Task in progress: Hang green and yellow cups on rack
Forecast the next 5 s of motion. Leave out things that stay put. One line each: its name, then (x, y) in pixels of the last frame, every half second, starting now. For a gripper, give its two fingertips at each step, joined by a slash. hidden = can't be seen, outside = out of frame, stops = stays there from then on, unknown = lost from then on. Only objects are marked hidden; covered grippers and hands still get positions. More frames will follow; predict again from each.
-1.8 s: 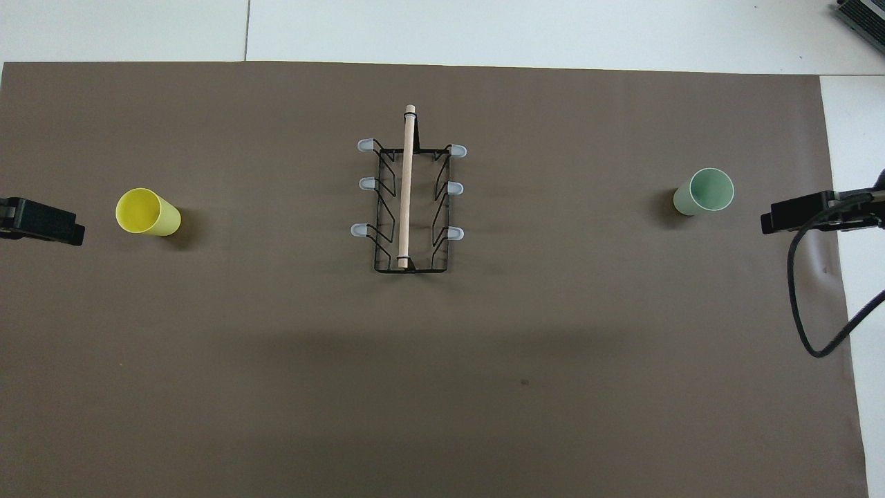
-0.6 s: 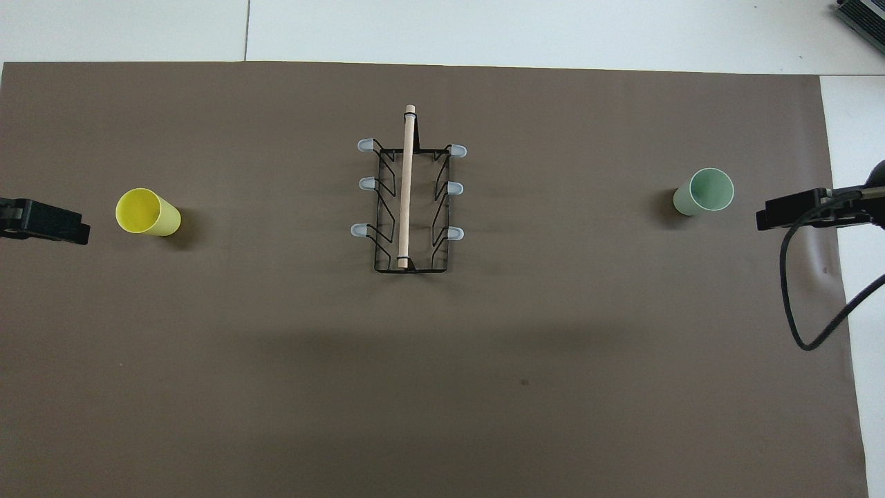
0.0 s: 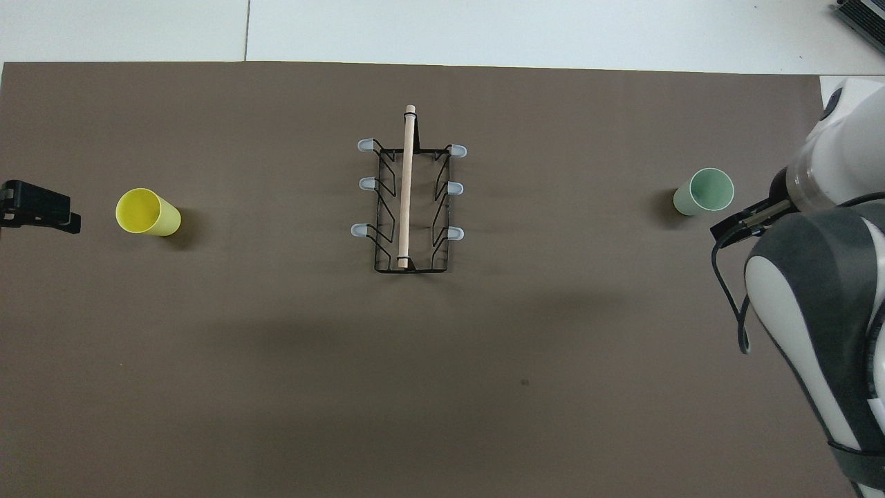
robot's left gripper: (71, 225)/outside (64, 183)/(6, 219) (66, 161)/(33, 215) (61, 133)/(48, 194) (74, 139)/(67, 198) (82, 157)/(80, 212) (95, 167)/(96, 220) (96, 177)/(102, 227) (101, 188)/(109, 235) (133, 190)/(138, 236) (145, 190)/(153, 235)
robot's right gripper: (800, 207)/(730, 234) (788, 206)/(747, 262) (802, 203)/(784, 267) (779, 188)/(778, 250) (740, 180)/(748, 235) (699, 181)/(712, 231) (688, 188)/(703, 235) (677, 185)/(698, 230) (681, 182)/(703, 225) (691, 185)/(713, 227) (701, 177)/(726, 218)

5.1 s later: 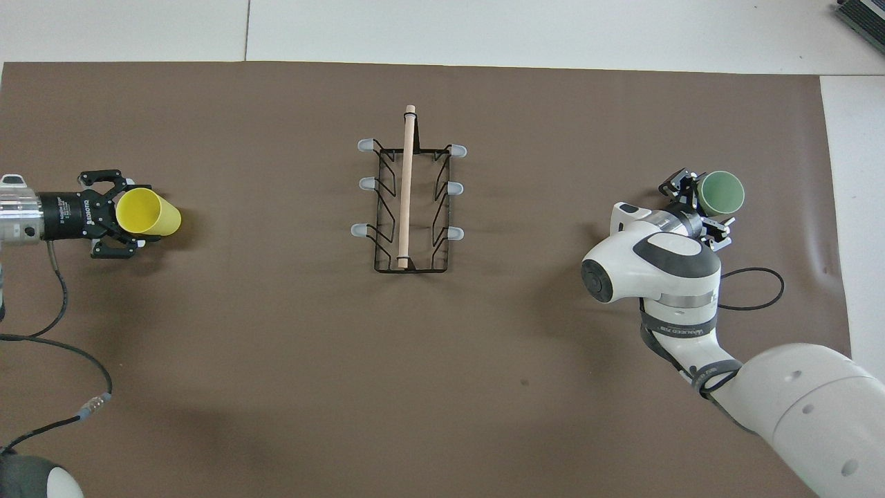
yellow cup: (148, 212) (148, 212) (148, 212) (149, 211) (150, 211) (152, 212) (135, 203) (108, 189) (91, 179) (115, 181) (165, 184)
green cup: (715, 195) (716, 196) (718, 198) (727, 197) (726, 196) (700, 198) (671, 188) (646, 170) (625, 152) (576, 163) (525, 191)
robot's left gripper: (148, 189)/(157, 235) (151, 192)/(164, 237) (150, 193)/(165, 238) (153, 189)/(170, 233) (159, 193)/(177, 237) (159, 192)/(176, 234) (158, 190)/(172, 223) (127, 170)/(142, 207) (99, 156)/(109, 199) (129, 151)/(124, 196) (171, 153)/(149, 194)
robot's right gripper: (704, 176)/(730, 217) (707, 181)/(728, 214) (708, 182)/(726, 210) (708, 179)/(723, 210) (711, 182)/(716, 218) (696, 187)/(690, 224) (673, 178)/(657, 216) (647, 160)/(624, 196) (625, 139)/(600, 172) (587, 141)/(560, 172) (525, 172)/(493, 201)

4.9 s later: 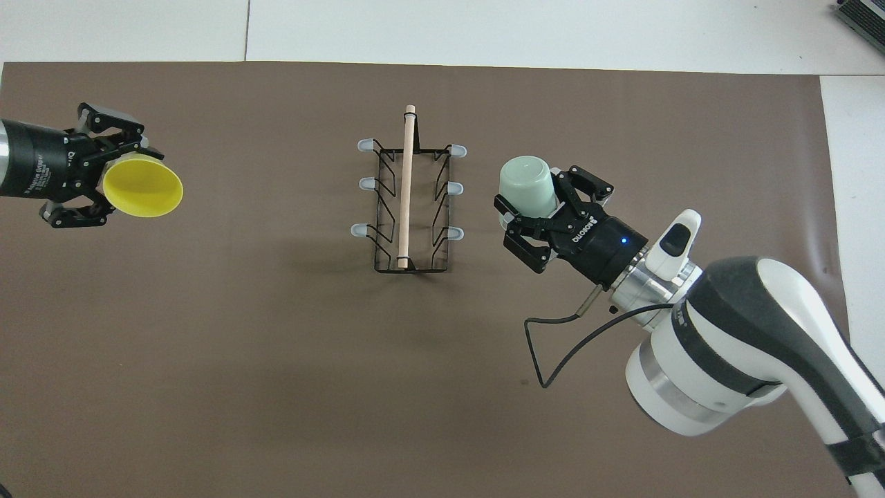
yellow cup: (141, 185) (225, 180) (280, 185) (292, 185) (312, 199) (324, 211) (339, 218) (345, 223) (358, 227) (364, 230) (365, 231)
green cup: (530, 188) (514, 198) (489, 208) (470, 215) (459, 221) (447, 228) (451, 233) (453, 234) (452, 233) stops
robot's left gripper: (158, 155)/(140, 197) (233, 145)/(205, 184) (284, 152)/(252, 184) (309, 166)/(275, 193) (334, 182)/(297, 204) (345, 193)/(309, 213) (357, 200)/(322, 219) (363, 203)/(328, 222) (375, 206)/(327, 233) (370, 195)/(322, 224) (329, 155)/(278, 186)
robot's right gripper: (528, 167)/(497, 197) (513, 177)/(482, 206) (485, 188)/(455, 216) (471, 194)/(442, 222) (456, 200)/(430, 228) (445, 206)/(420, 234) (454, 204)/(419, 242) (456, 205)/(421, 243) (457, 203)/(421, 241) (468, 194)/(430, 231) (484, 184)/(441, 220)

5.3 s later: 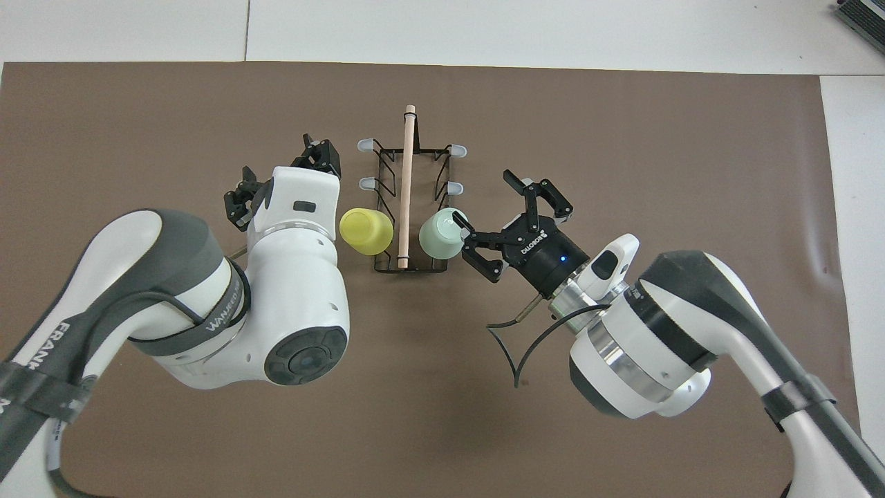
robot's left gripper: (298, 135)/(243, 166) (241, 107)/(176, 129) (129, 131)/(49, 127) (79, 197)/outside (84, 225)/(6, 214) stops
robot's right gripper: (510, 173)/(463, 212) (557, 163)/(508, 205) (614, 133)/(573, 183) (681, 113)/(647, 167) (652, 127)/(627, 185) (690, 163)/(657, 212) (734, 219)/(692, 249) (755, 258)/(707, 271) (816, 262)/(758, 279) (848, 253)/(781, 262) (877, 245)/(802, 249)

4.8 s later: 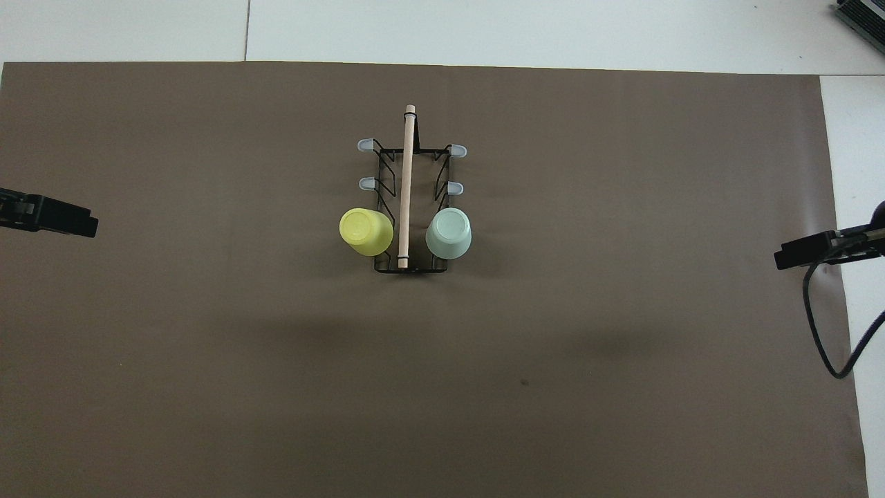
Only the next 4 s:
robot's right gripper: (863, 247)/(792, 253) outside/(818, 252) (856, 252)/(777, 253) (849, 245)/(771, 247) stops

